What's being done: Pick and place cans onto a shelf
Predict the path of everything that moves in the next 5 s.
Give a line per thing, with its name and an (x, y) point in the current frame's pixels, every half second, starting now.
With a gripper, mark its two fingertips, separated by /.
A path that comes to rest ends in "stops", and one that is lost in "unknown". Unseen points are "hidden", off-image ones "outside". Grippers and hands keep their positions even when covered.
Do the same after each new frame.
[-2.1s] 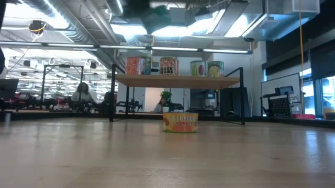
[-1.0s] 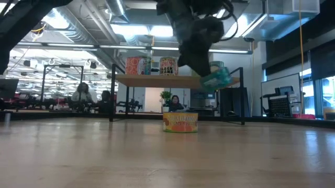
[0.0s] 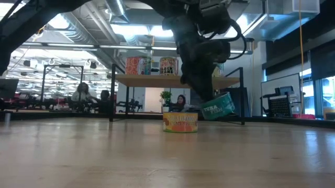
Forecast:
teal tuna fish can: (217, 107) (216, 122) stops
robot's left gripper: (210, 103)/(210, 103) (211, 100)/(213, 99) (206, 28)/(207, 26) outside outside outside stops
robot's right gripper: outside outside outside (257, 35)/(256, 35) (232, 57)/(231, 58) (234, 83)/(229, 83) (234, 112)/(231, 111) (227, 117)/(224, 116) (229, 118)/(226, 117) (226, 117)/(225, 116) (241, 120)/(234, 118)

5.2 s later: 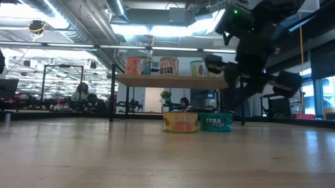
teal tuna fish can: (216, 122) (216, 122) (217, 122) (213, 120) (216, 95) (211, 45) (204, 48) (200, 61) (199, 67) (197, 72) (197, 72)
robot's right gripper: (232, 118)/(225, 115) (233, 118)/(227, 115) (235, 126)/(228, 123) (226, 130)/(225, 129) (223, 99)/(222, 99) (220, 39)/(219, 40) (202, 45)/(202, 45) (196, 66)/(196, 66) (194, 72)/(194, 72) (196, 72)/(196, 73) (199, 26)/(199, 29)

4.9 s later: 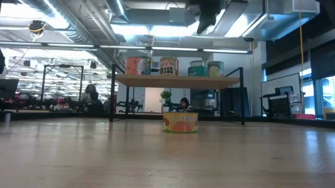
yellow mushroom can: (180, 122) (180, 122) (180, 122) (180, 122) (180, 122) (180, 122) (179, 122) (177, 122) (198, 104) (220, 105) (232, 121)
robot's left gripper: outside outside (172, 34)/(172, 31) (165, 71)/(163, 70) (170, 107)/(167, 107) (173, 108)/(170, 108) (171, 118)/(169, 119) (172, 119)/(171, 120) (199, 91)/(198, 91) (234, 96)/(234, 96) (233, 115)/(233, 115)
robot's right gripper: (198, 38)/(198, 40) outside outside stops

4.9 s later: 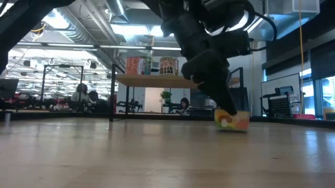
robot's left gripper: (234, 113)/(234, 113) (235, 112)/(235, 113) (227, 51)/(227, 51) outside outside outside outside outside outside stops
robot's right gripper: outside outside outside outside (237, 16)/(233, 20) (234, 16)/(230, 20) (235, 16)/(231, 20) (231, 38)/(229, 43) (231, 79)/(230, 82) (231, 106)/(231, 108) (231, 124)/(231, 126)

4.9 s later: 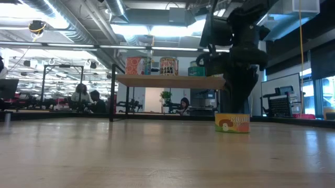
yellow mushroom can: (232, 123) (225, 123) (231, 113) (228, 64) (229, 29) (222, 21) (219, 41) (219, 55) (220, 63) (222, 71) (222, 73)
robot's right gripper: (231, 120)/(231, 122) (221, 128)/(221, 128) (226, 119)/(226, 119) (223, 73)/(223, 73) (225, 38)/(225, 38) (222, 28)/(222, 28) (220, 43)/(220, 44) (220, 67)/(220, 67) (222, 77)/(222, 77) (222, 77)/(223, 78) (224, 68)/(225, 69)

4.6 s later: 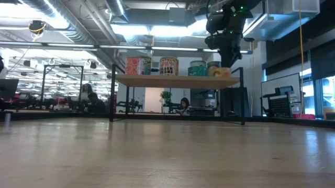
robot's left gripper: outside outside outside outside outside outside outside (74, 1)/(74, 1) (75, 6)/(75, 6) (75, 1)/(75, 1) (83, 16)/(83, 16)
robot's right gripper: (222, 77)/(223, 78) (225, 64)/(226, 65) (227, 35)/(227, 35) (242, 3)/(242, 3) (251, 9)/(251, 9) (239, 9)/(239, 9) (246, 15)/(246, 15) (258, 21)/(258, 21) (265, 29)/(265, 29) (268, 41)/(268, 41) (267, 42)/(267, 42)

